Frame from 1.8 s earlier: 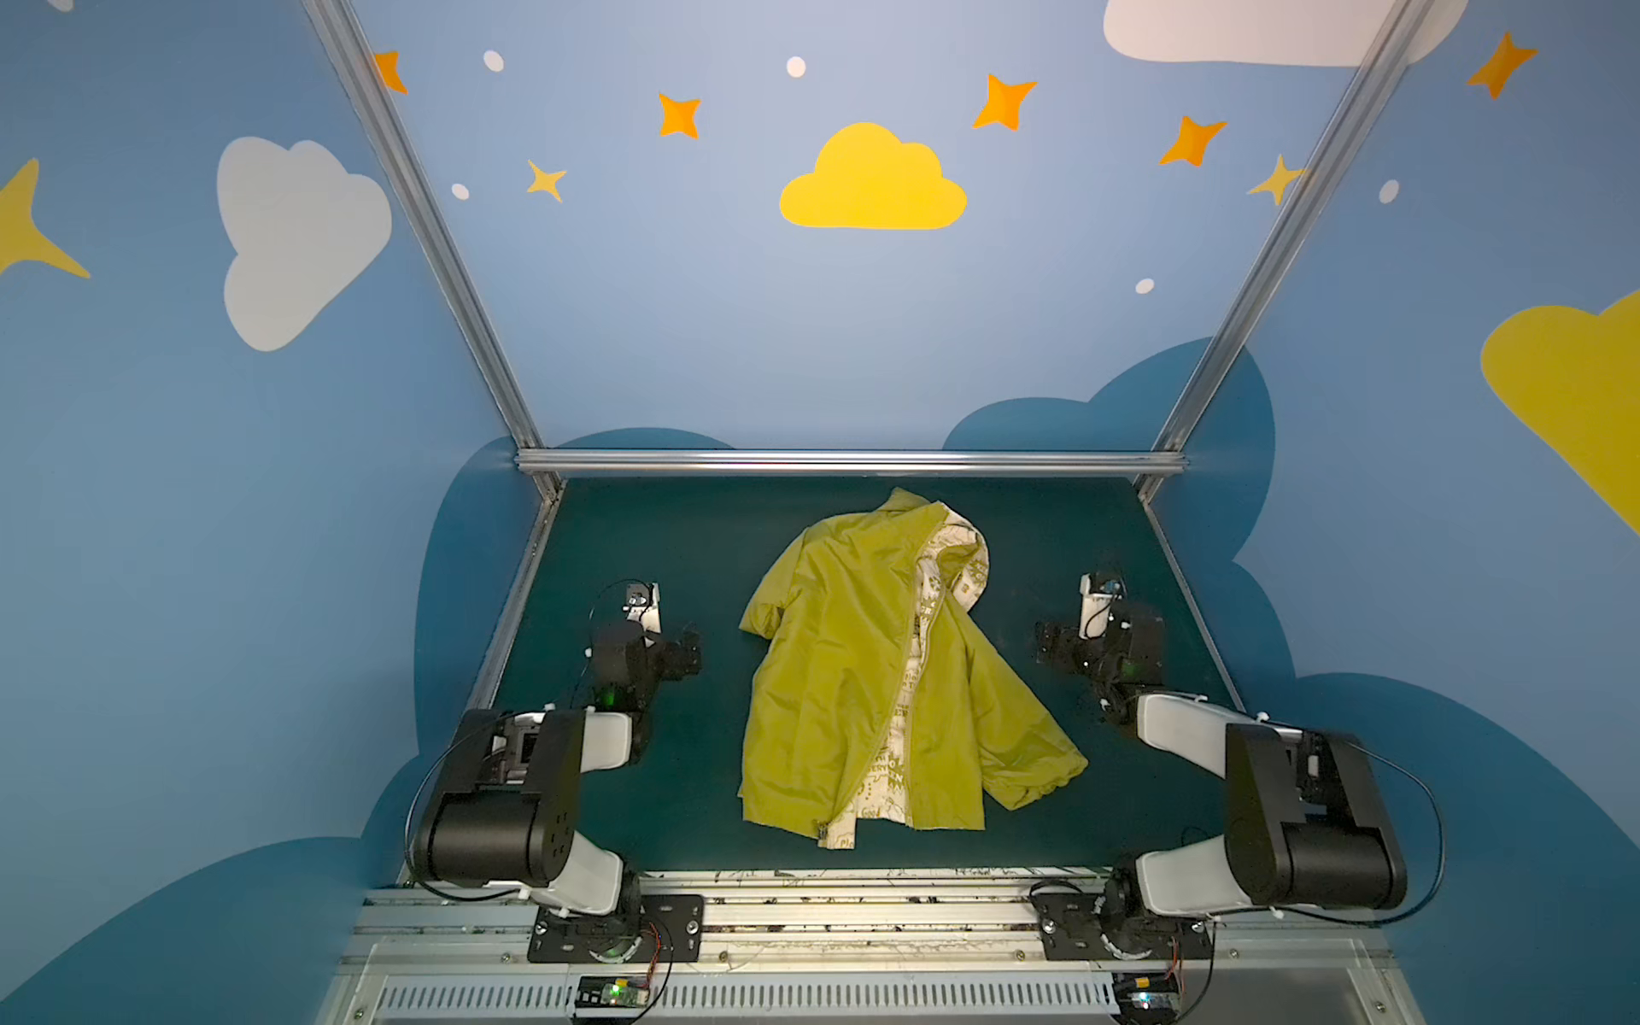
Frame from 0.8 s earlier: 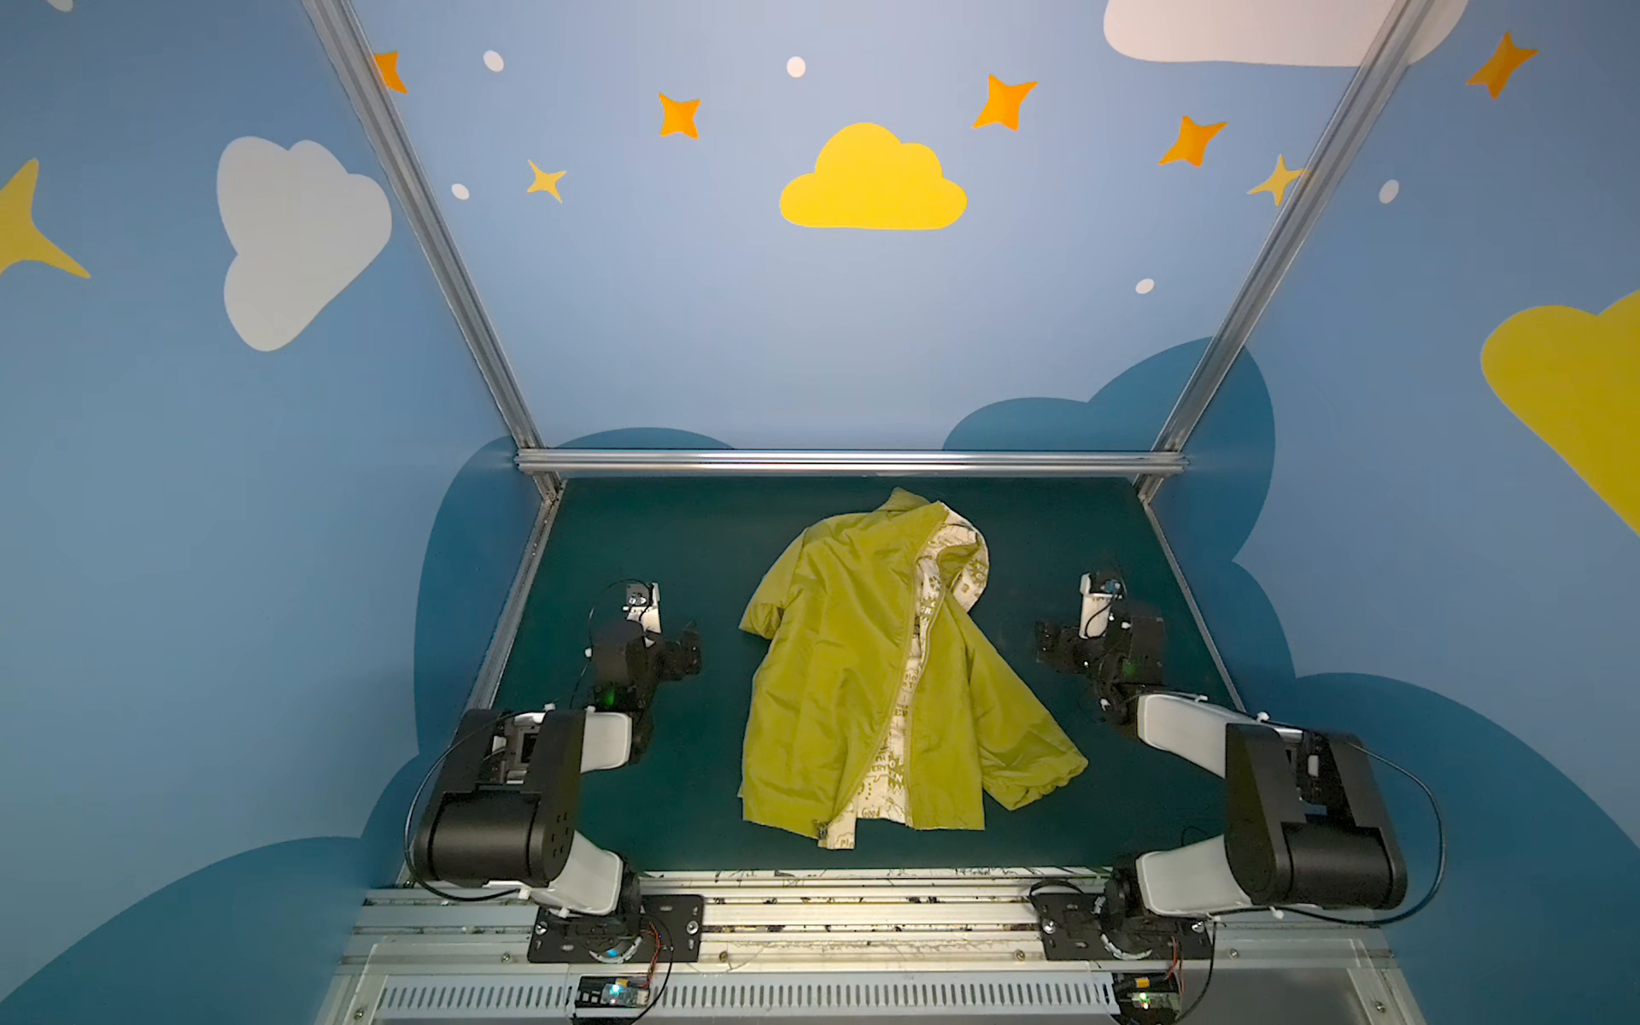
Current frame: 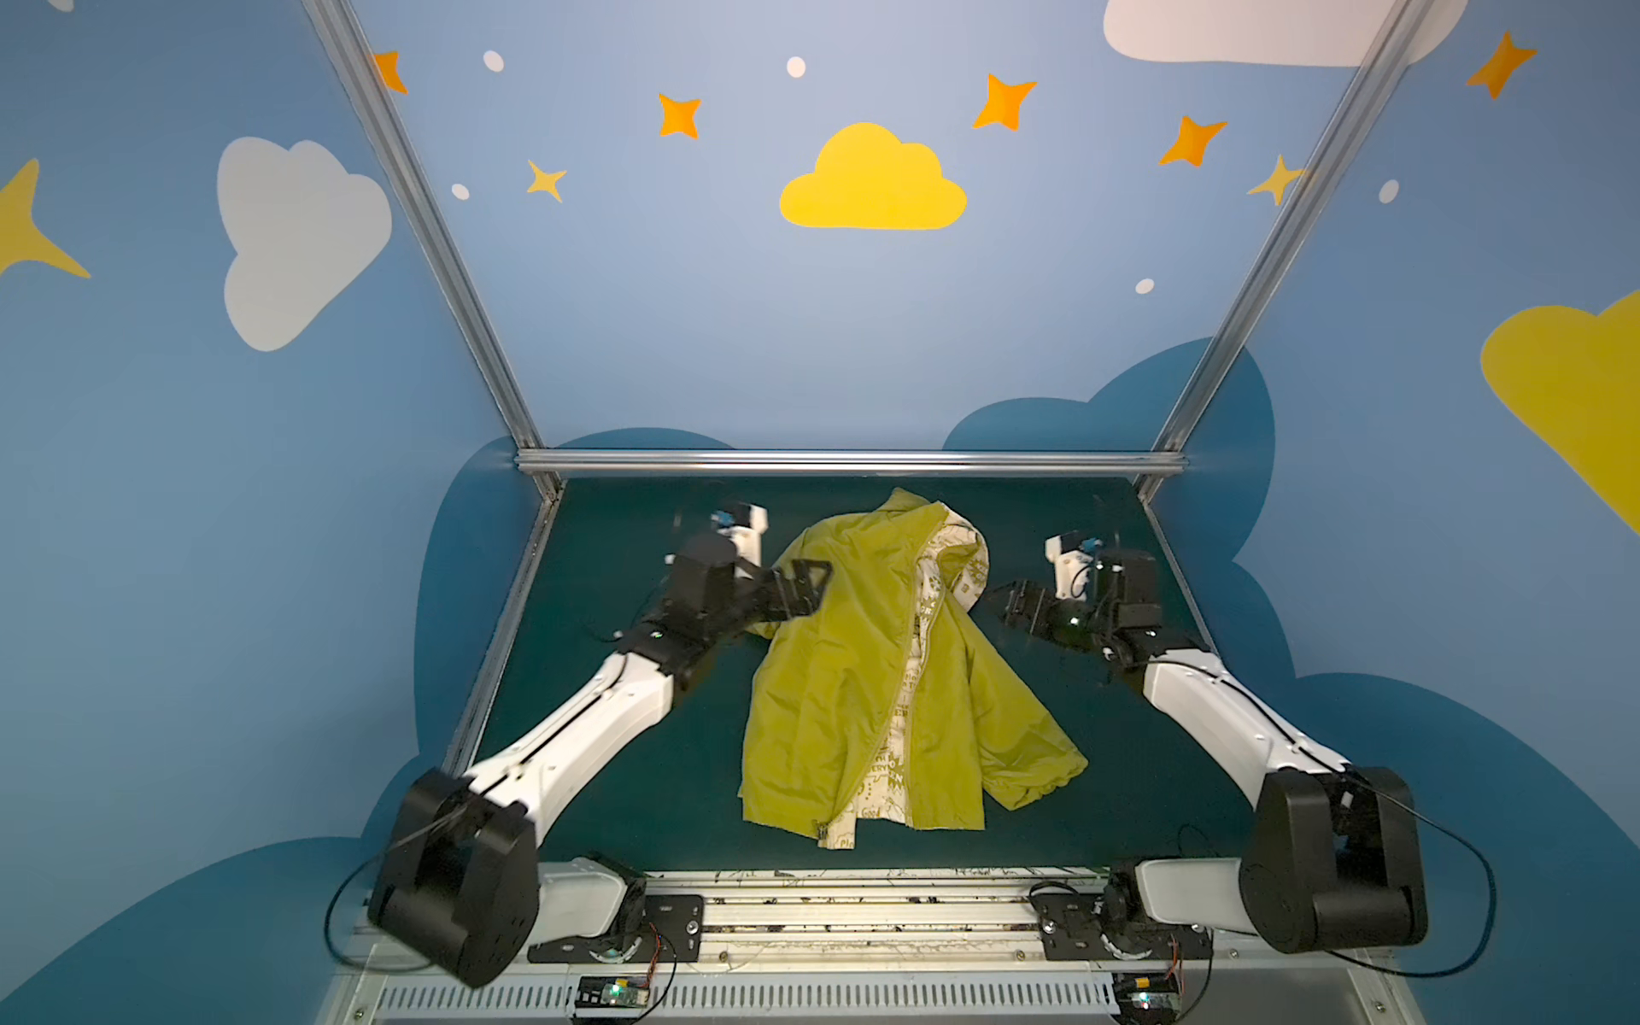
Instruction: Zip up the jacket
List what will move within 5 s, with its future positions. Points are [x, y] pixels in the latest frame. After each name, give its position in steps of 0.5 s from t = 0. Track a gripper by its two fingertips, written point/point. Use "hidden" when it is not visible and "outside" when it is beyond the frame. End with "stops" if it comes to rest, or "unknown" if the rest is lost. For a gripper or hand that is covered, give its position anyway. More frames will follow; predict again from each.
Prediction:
left gripper: [830, 564]/[817, 607] [953, 682]/[966, 707] [941, 686]/[944, 699] [932, 657]/[932, 666] [933, 637]/[933, 644] [915, 635]/[915, 643] [901, 659]/[901, 666] [906, 686]/[906, 691] [908, 660]/[908, 665] [915, 633]/[915, 638] [904, 637]/[904, 642]
right gripper: [1012, 582]/[1004, 623] [997, 674]/[987, 694] [981, 688]/[970, 705] [950, 703]/[944, 717] [919, 702]/[917, 713] [913, 685]/[911, 695] [920, 673]/[920, 682] [916, 651]/[916, 659] [920, 613]/[921, 621] [927, 634]/[929, 645] [903, 685]/[906, 696]

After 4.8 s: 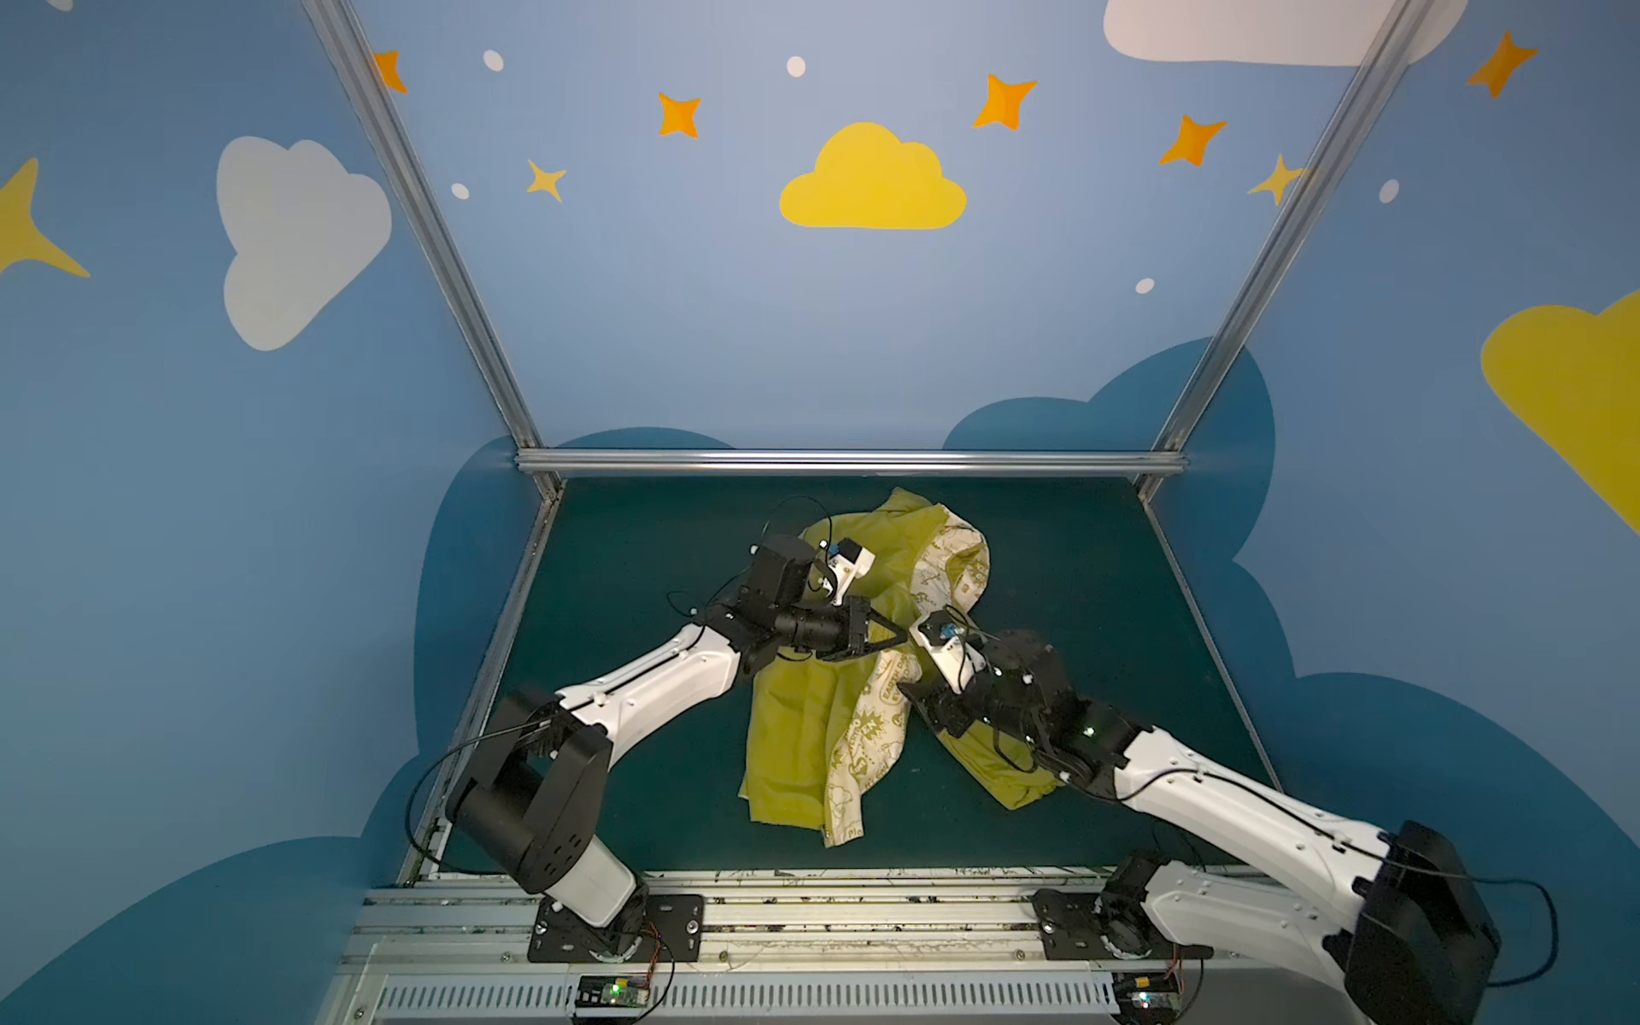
left gripper: [907, 633]/[907, 638] [897, 644]/[897, 650] [887, 655]/[887, 662] [869, 622]/[870, 630] [836, 577]/[838, 584] [868, 635]/[868, 643] [914, 642]/[914, 650] [909, 643]/[909, 651] [900, 629]/[900, 636] [910, 613]/[910, 621] [895, 612]/[896, 620]
right gripper: [902, 684]/[905, 694] [905, 686]/[909, 699] [909, 689]/[913, 703] [902, 627]/[906, 641] [897, 570]/[900, 581] [930, 693]/[935, 709] [939, 691]/[944, 709] [925, 673]/[929, 689] [912, 667]/[914, 677] [911, 655]/[914, 665] [918, 642]/[920, 653]

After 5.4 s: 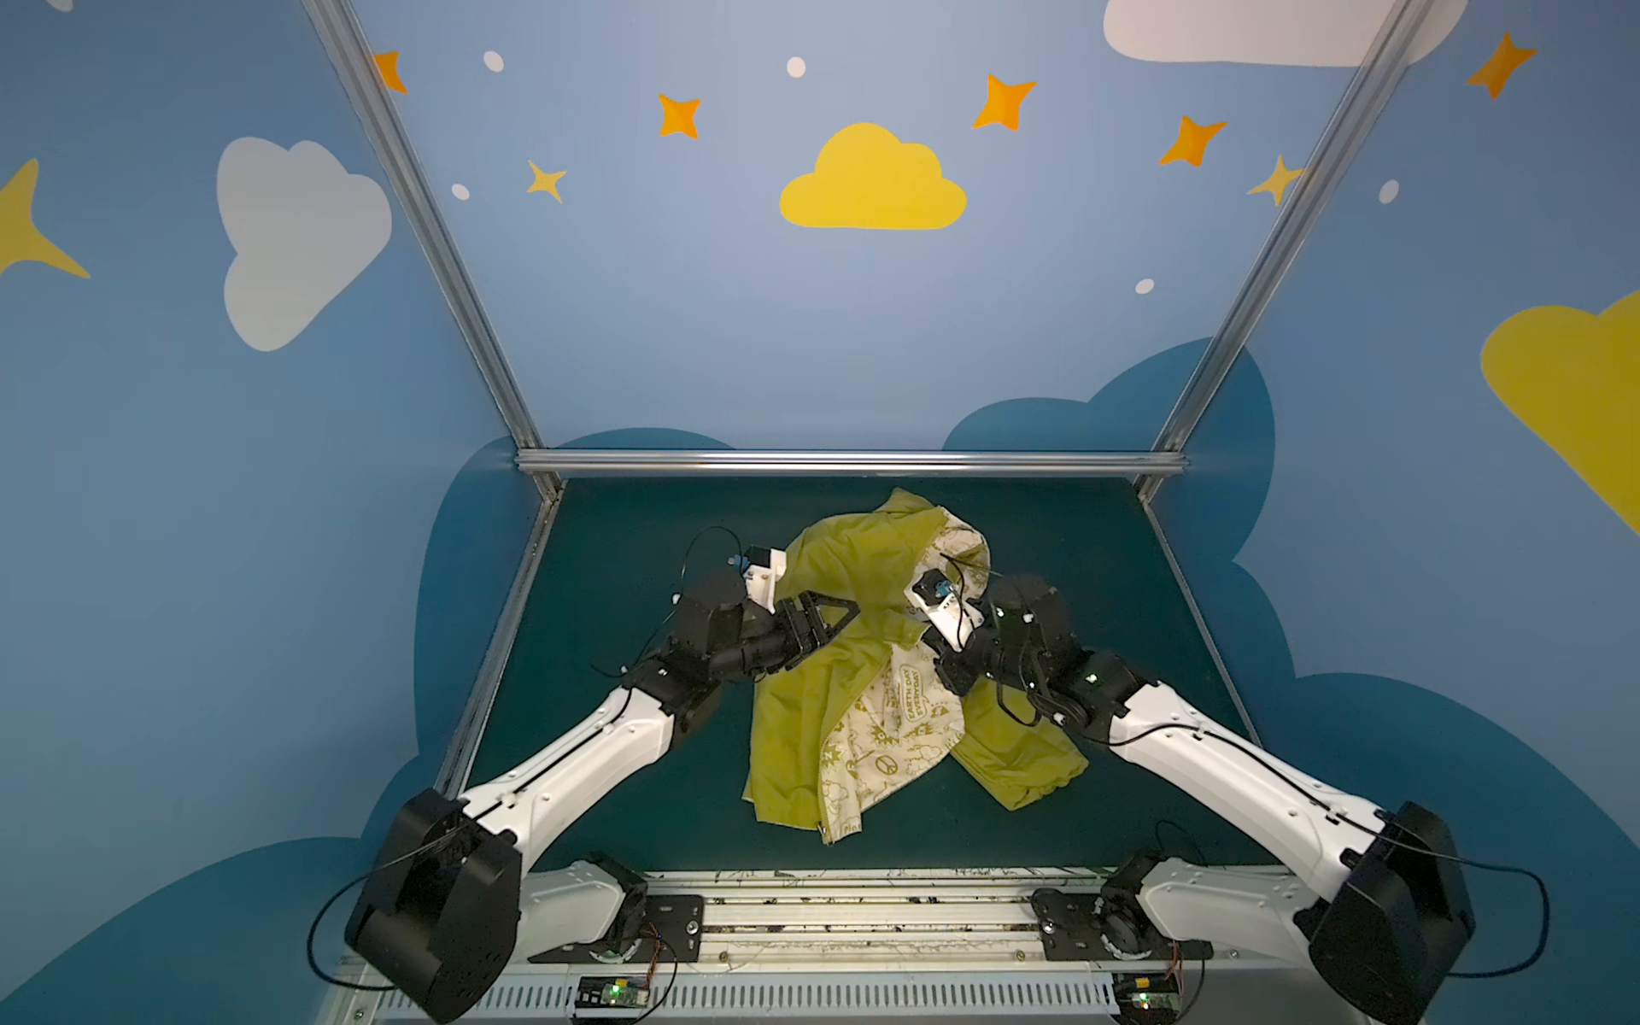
left gripper: [856, 605]/[858, 612] [889, 632]/[891, 640] [908, 620]/[914, 630] [912, 614]/[918, 626] [905, 614]/[907, 627] [889, 628]/[884, 664] [887, 641]/[881, 682] [887, 654]/[879, 689] [874, 646]/[873, 658] [885, 656]/[885, 664] [890, 667]/[890, 675]
right gripper: [925, 633]/[928, 646] [928, 627]/[930, 640] [928, 634]/[930, 649] [924, 646]/[927, 661] [915, 660]/[920, 673] [917, 670]/[922, 683] [917, 680]/[925, 695] [917, 691]/[925, 706] [901, 719]/[904, 728] [902, 698]/[902, 706] [882, 701]/[882, 709]

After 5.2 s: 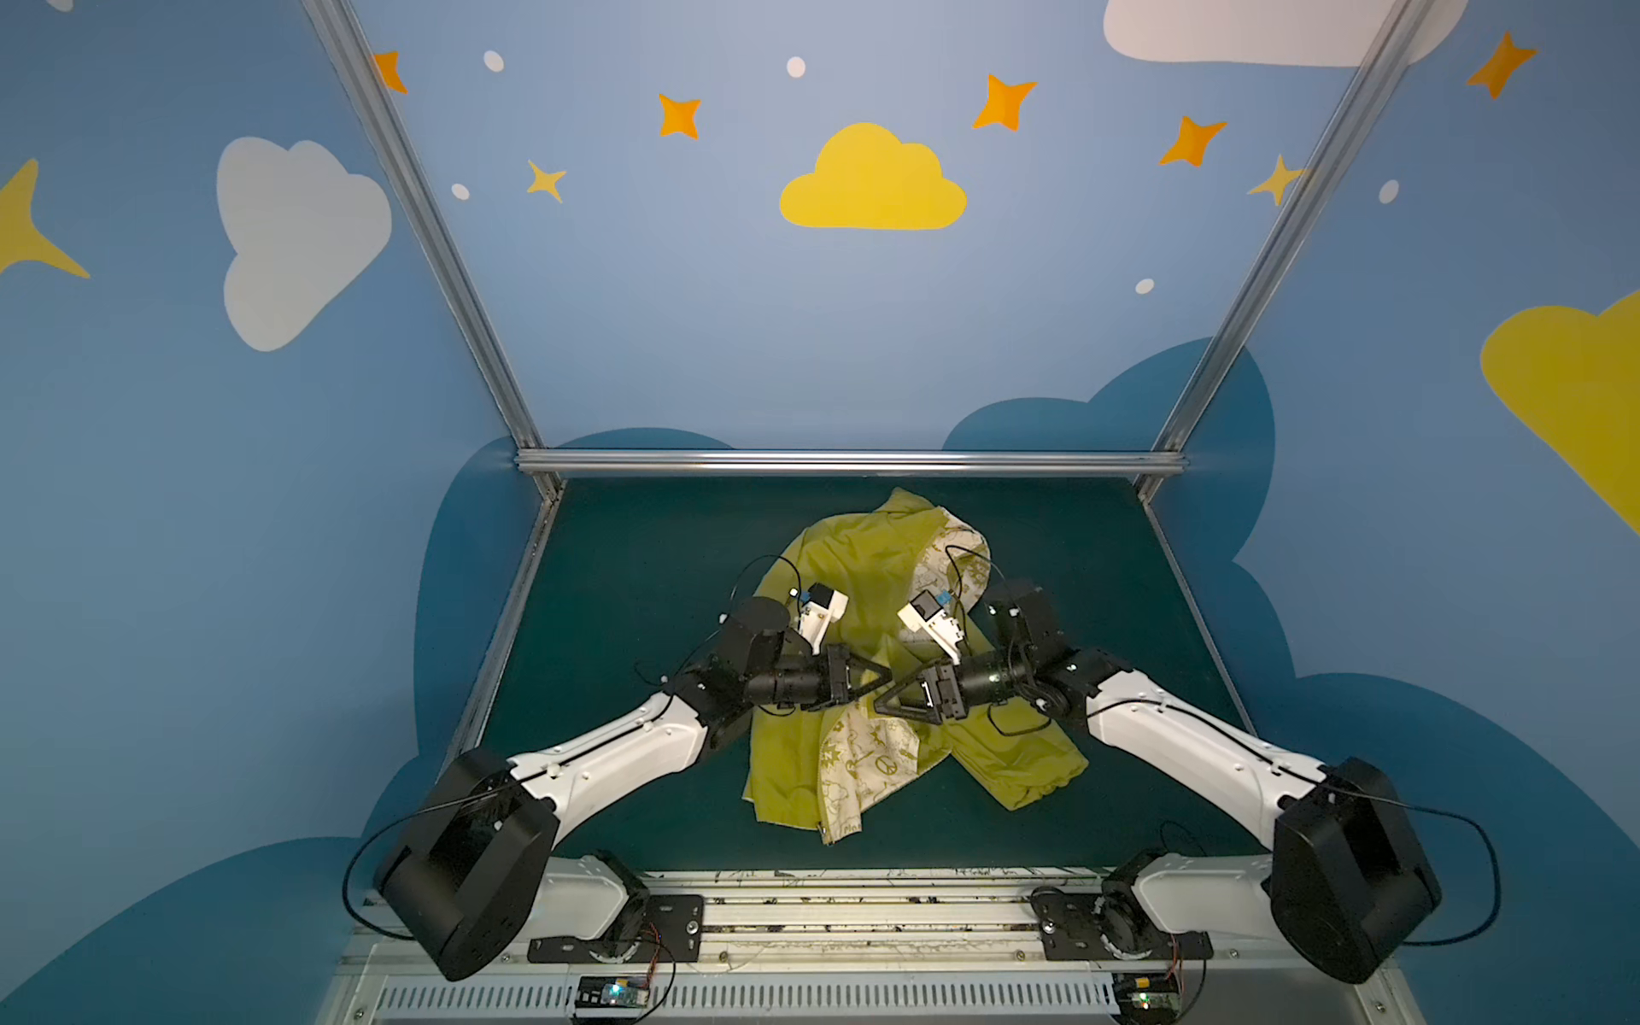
left gripper: [892, 671]/[892, 679] [893, 662]/[893, 670] [882, 672]/[882, 681] [838, 735]/[838, 751] [840, 755]/[839, 775] [829, 703]/[827, 722] [816, 645]/[816, 659] [868, 691]/[868, 703] [848, 731]/[847, 747] [858, 754]/[854, 769] [897, 761]/[893, 775]
right gripper: [874, 702]/[874, 710] [878, 695]/[878, 703] [887, 691]/[887, 698] [904, 695]/[904, 703] [912, 700]/[913, 708] [921, 699]/[923, 706] [935, 681]/[938, 688] [953, 687]/[955, 695] [962, 700]/[965, 707] stops

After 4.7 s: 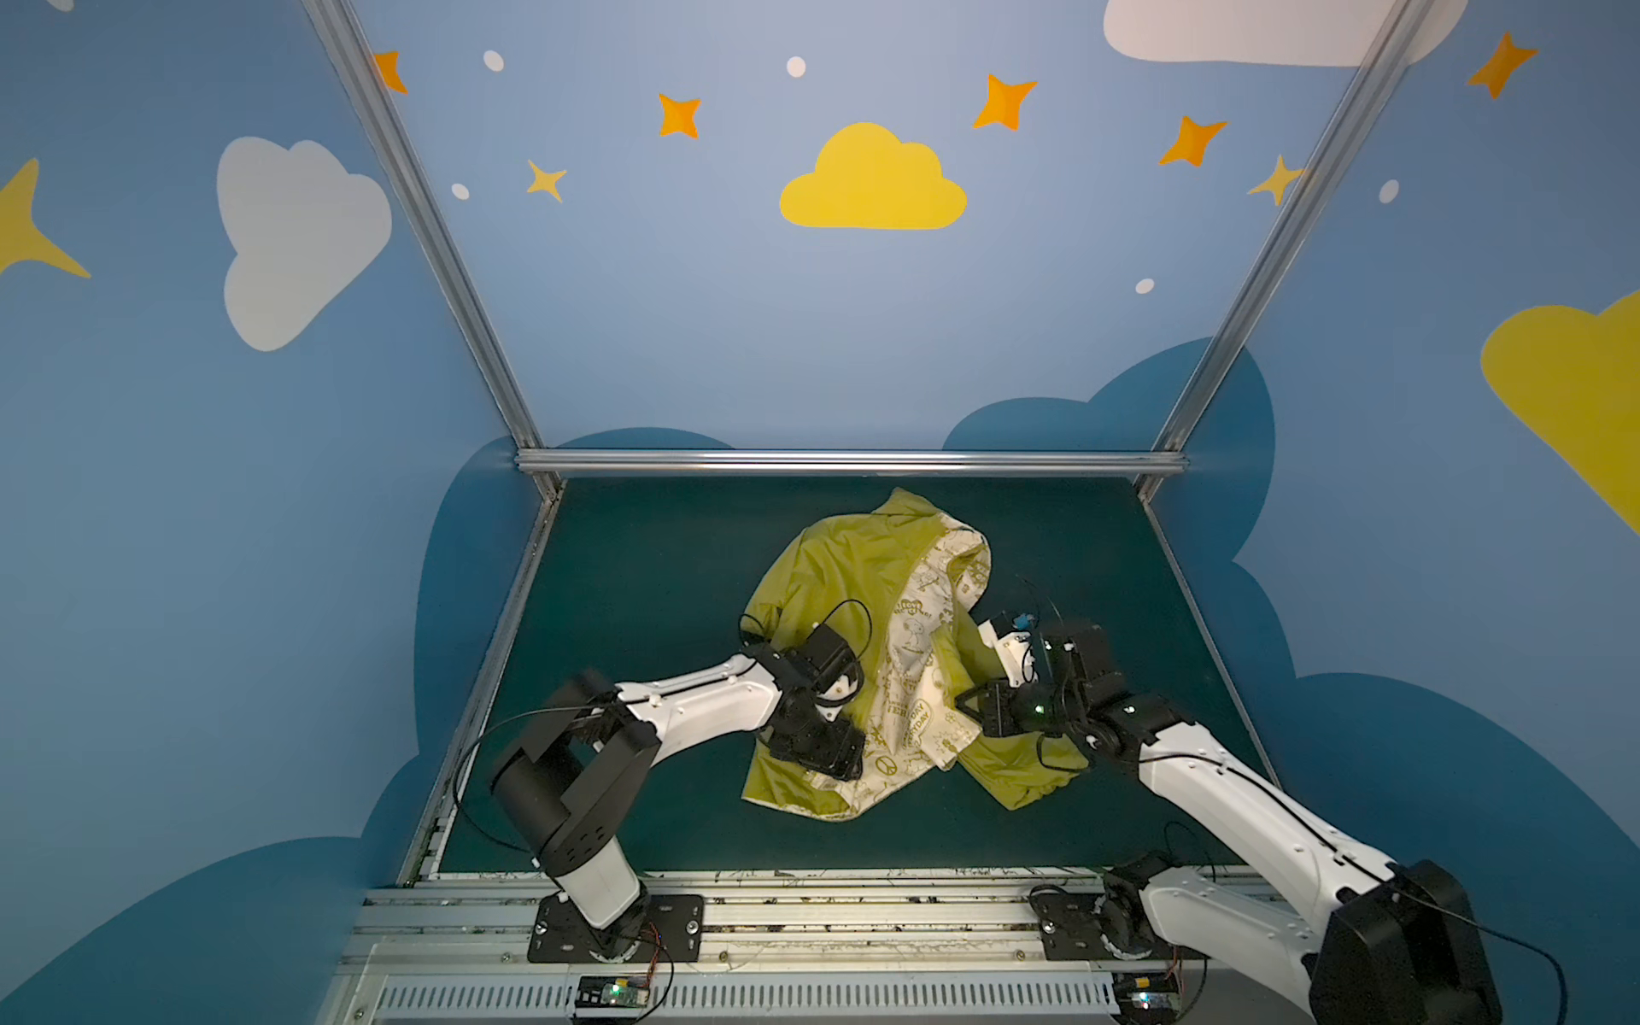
left gripper: [861, 761]/[856, 776] [915, 761]/[912, 774] [961, 751]/[958, 761] [910, 706]/[908, 715] [908, 691]/[906, 702] [912, 695]/[906, 710] [868, 670]/[859, 684] [897, 665]/[894, 677] [829, 703]/[825, 715] [798, 698]/[793, 709] [796, 687]/[791, 699]
right gripper: [956, 700]/[958, 707] [961, 700]/[963, 707] [989, 700]/[992, 710] [999, 700]/[1002, 710] [998, 694]/[1001, 704] [995, 688]/[997, 698] [979, 670]/[981, 680] [987, 665]/[990, 676] [995, 673]/[997, 683] stops

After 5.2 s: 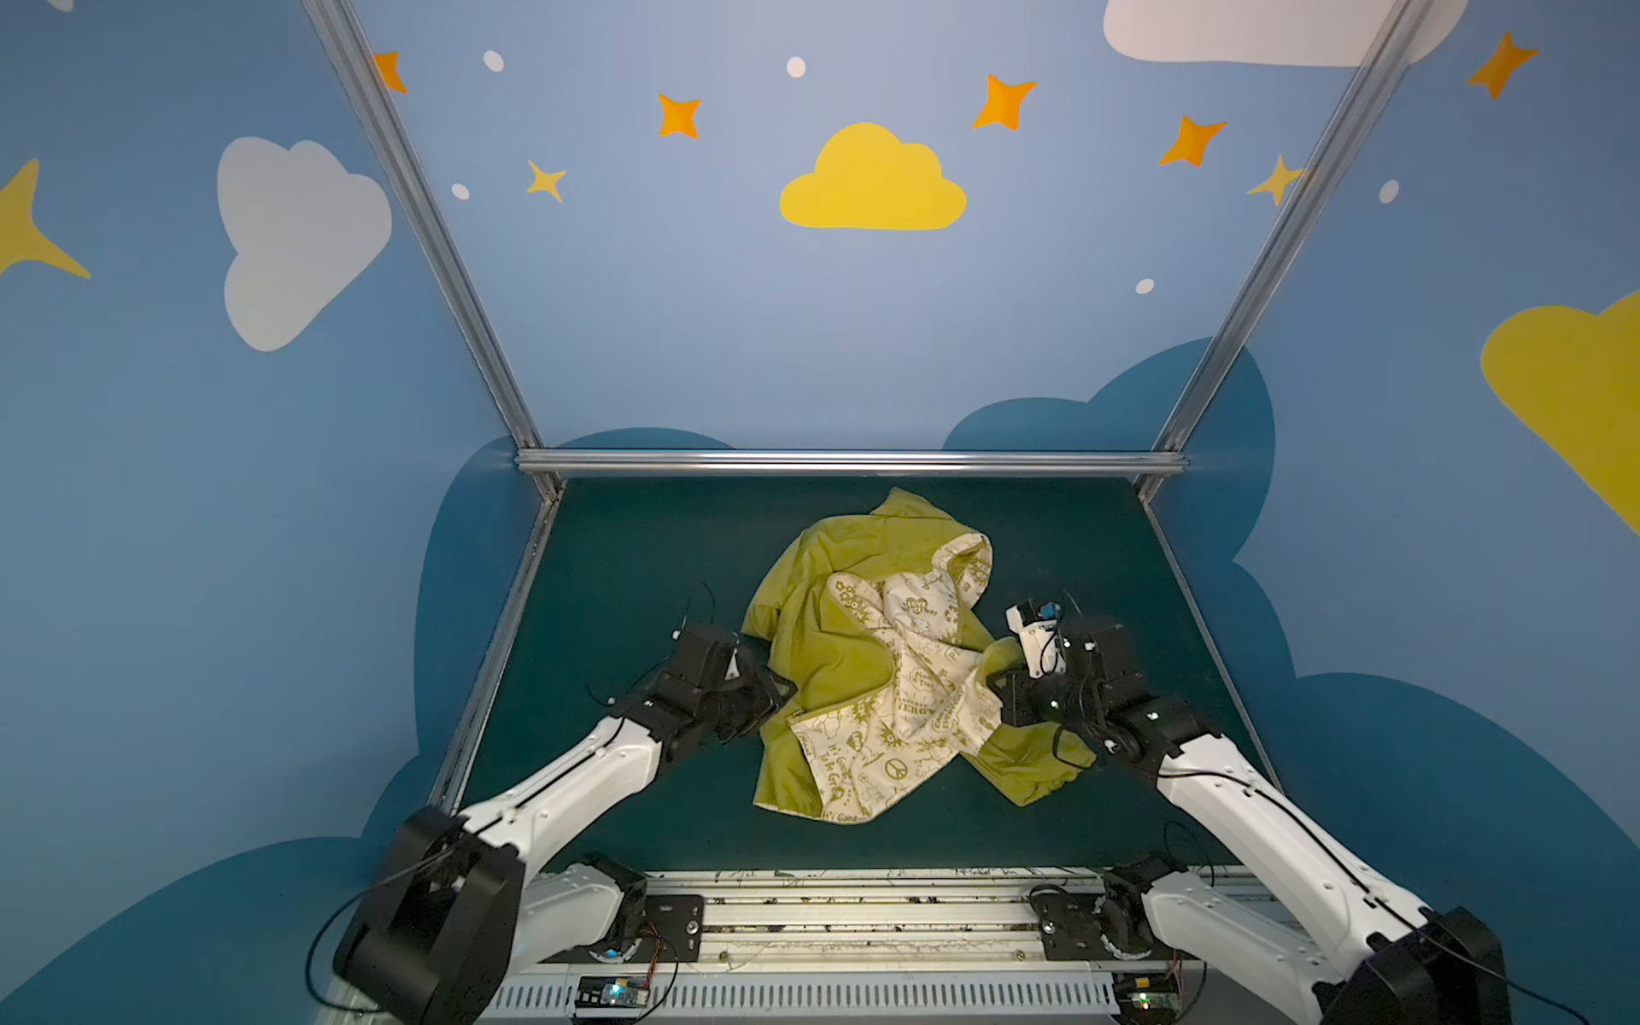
left gripper: [794, 684]/[789, 697] [829, 703]/[824, 713] [863, 711]/[858, 721] [912, 741]/[907, 754] [917, 766]/[910, 783] [953, 746]/[946, 764] [929, 762]/[919, 775] [878, 742]/[869, 764] [837, 725]/[828, 757] [822, 757]/[811, 780] [830, 771]/[820, 789]
right gripper: [987, 679]/[989, 689] [987, 679]/[989, 689] [988, 677]/[991, 688] [996, 669]/[999, 680] [999, 667]/[1001, 677] [1007, 671]/[1010, 682] [1006, 671]/[1009, 682] [973, 678]/[976, 688] [925, 696]/[927, 705] [905, 713]/[907, 721] [905, 717]/[907, 725]

